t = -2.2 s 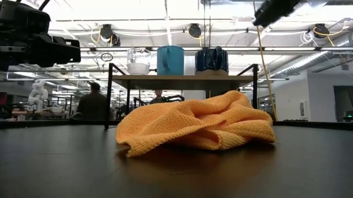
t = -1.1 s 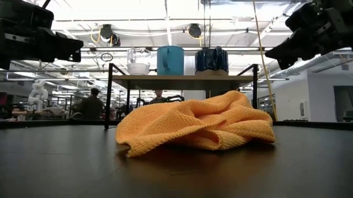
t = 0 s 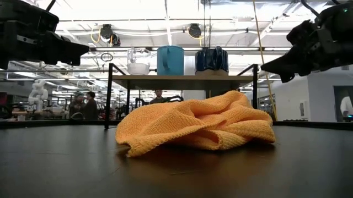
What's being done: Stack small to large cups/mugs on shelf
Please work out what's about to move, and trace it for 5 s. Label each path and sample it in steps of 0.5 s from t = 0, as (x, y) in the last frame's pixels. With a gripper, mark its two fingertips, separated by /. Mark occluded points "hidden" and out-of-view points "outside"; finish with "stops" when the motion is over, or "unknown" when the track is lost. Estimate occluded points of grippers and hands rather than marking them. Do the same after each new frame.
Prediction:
left gripper: (89, 48)/(79, 63) (87, 46)/(76, 59) (86, 47)/(74, 58) (88, 53)/(75, 62) (90, 59)/(77, 66) (90, 54)/(78, 65) (84, 35)/(80, 56) (87, 37)/(80, 56) (90, 50)/(79, 64) (82, 43)/(80, 60) (76, 44)/(76, 62)
right gripper: (261, 68)/(283, 81) (275, 52)/(284, 72) (282, 44)/(284, 66) (281, 47)/(285, 66) (280, 50)/(286, 66) (279, 45)/(286, 62) (277, 26)/(285, 52) (269, 29)/(289, 49) (273, 35)/(288, 54) (274, 39)/(286, 59) (277, 36)/(286, 59)

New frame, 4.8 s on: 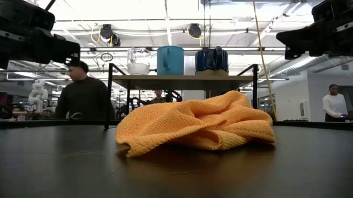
left gripper: (79, 44)/(78, 63) (72, 44)/(72, 62) stops
right gripper: (276, 36)/(286, 58) (279, 36)/(286, 59) (279, 40)/(286, 61) (279, 40)/(286, 61) (279, 41)/(286, 63) stops

